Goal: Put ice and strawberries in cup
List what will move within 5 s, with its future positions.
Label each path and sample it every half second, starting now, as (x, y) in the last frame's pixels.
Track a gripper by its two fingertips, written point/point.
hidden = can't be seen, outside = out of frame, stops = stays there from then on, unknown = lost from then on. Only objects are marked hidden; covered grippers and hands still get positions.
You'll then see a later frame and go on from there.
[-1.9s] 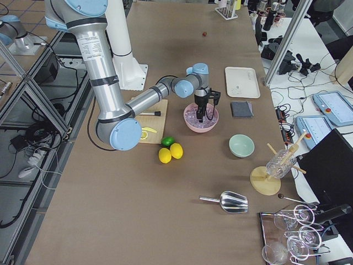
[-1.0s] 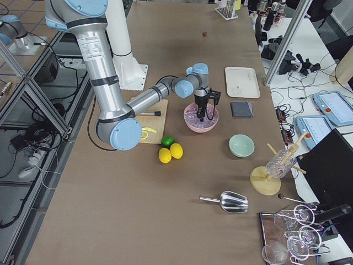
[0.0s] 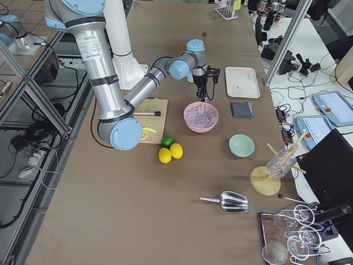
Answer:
clear ice cube: (204, 100) (206, 82) (200, 74) (195, 69) hidden hidden hidden hidden hidden hidden hidden
right gripper: (203, 101)/(205, 99) (205, 83)/(208, 82) (199, 75)/(202, 73) (193, 70)/(196, 69) (191, 69)/(194, 68) (190, 69)/(193, 68) (189, 70)/(193, 68) (191, 70)/(194, 68) (193, 70)/(196, 68) (196, 70)/(199, 68) (205, 78)/(207, 76)

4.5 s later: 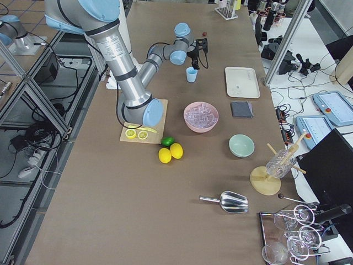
red strawberry: (205, 34) (205, 34) (205, 34) (205, 34) (205, 34) (205, 34) (205, 34) (206, 32) (207, 30) stops
right gripper: (196, 70)/(199, 68) (205, 78)/(207, 76) (214, 86)/(216, 84) (221, 93)/(222, 91) (221, 97)/(222, 95) (220, 99)/(221, 97) (220, 99)/(221, 97) (220, 99)/(221, 97) (221, 99)/(222, 97) (221, 99)/(222, 97) (223, 102)/(224, 100)
left gripper: outside outside outside (211, 20)/(211, 18) (207, 29)/(208, 26) (205, 34)/(206, 32) (204, 35)/(205, 33) (205, 33)/(206, 31) (207, 30)/(208, 29) (208, 28)/(210, 26) (209, 30)/(211, 29)

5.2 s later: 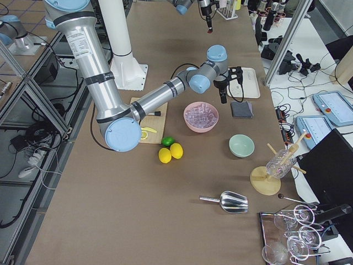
red strawberry: (210, 31) (203, 41) (196, 50) (191, 59) (191, 63) (192, 67) (192, 70) stops
right gripper: (224, 104)/(224, 102) (224, 110)/(225, 108) (225, 116)/(225, 114) (225, 121)/(226, 118) (225, 122)/(225, 119) (225, 123)/(225, 120) (224, 124)/(225, 121) (223, 129)/(223, 126) (217, 155)/(218, 151) (211, 181)/(212, 177) (208, 196)/(209, 192)
left gripper: (210, 32)/(211, 30) (203, 42)/(204, 40) (195, 51)/(198, 49) (190, 59)/(193, 57) (191, 63)/(193, 62) (191, 67)/(193, 66) (193, 67)/(196, 66) (198, 62)/(200, 60) (204, 45)/(206, 43) (211, 28)/(212, 27) (215, 19)/(216, 17)

